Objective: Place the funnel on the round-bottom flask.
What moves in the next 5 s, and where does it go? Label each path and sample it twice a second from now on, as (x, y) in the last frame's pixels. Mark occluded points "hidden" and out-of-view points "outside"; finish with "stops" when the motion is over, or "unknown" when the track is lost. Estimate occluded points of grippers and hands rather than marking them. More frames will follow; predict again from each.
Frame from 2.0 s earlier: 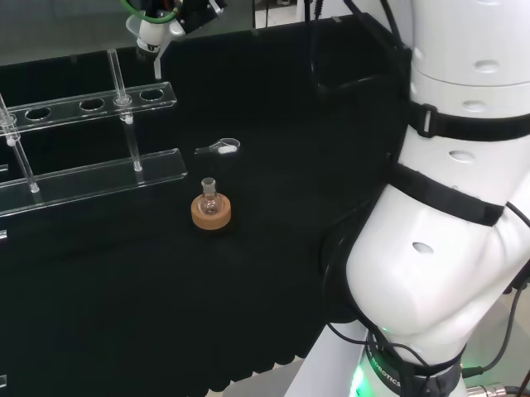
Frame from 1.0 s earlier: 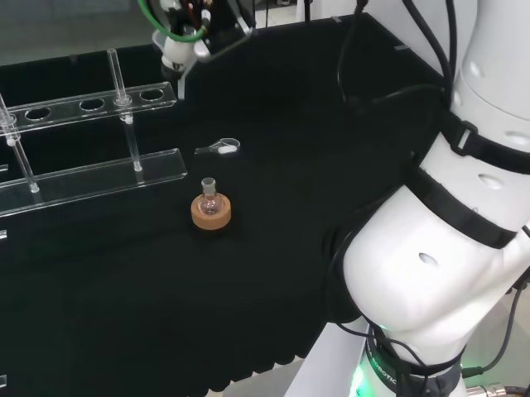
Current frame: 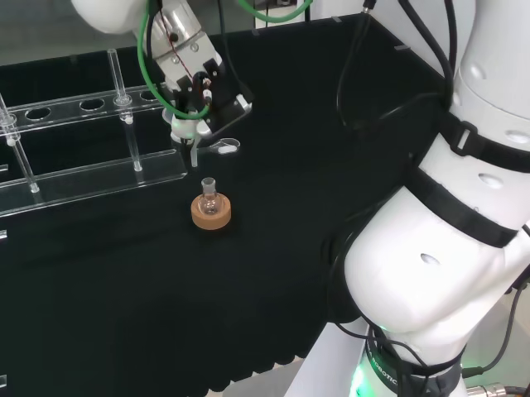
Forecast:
translucent plastic funnel: (187, 130) (191, 139) (190, 144) (201, 143) (208, 143) (208, 146) (207, 152) (207, 157) (206, 162) stops
robot's hand: (187, 121) (192, 132) (178, 142) (205, 134) (207, 136) (206, 137) (204, 145) (205, 153) (204, 158) stops

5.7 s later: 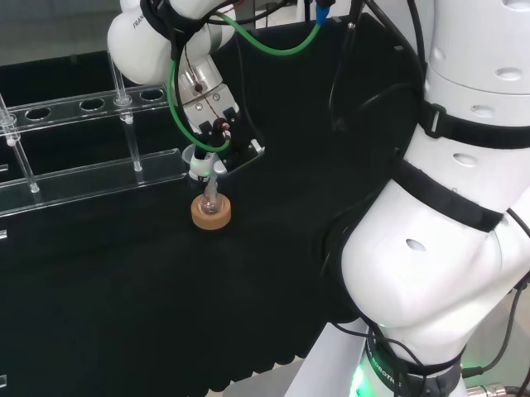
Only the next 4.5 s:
robot's hand: (203, 162) (202, 165) (200, 165) (197, 166) (196, 166) (197, 166) (191, 164) (190, 166) (188, 165) (176, 146)

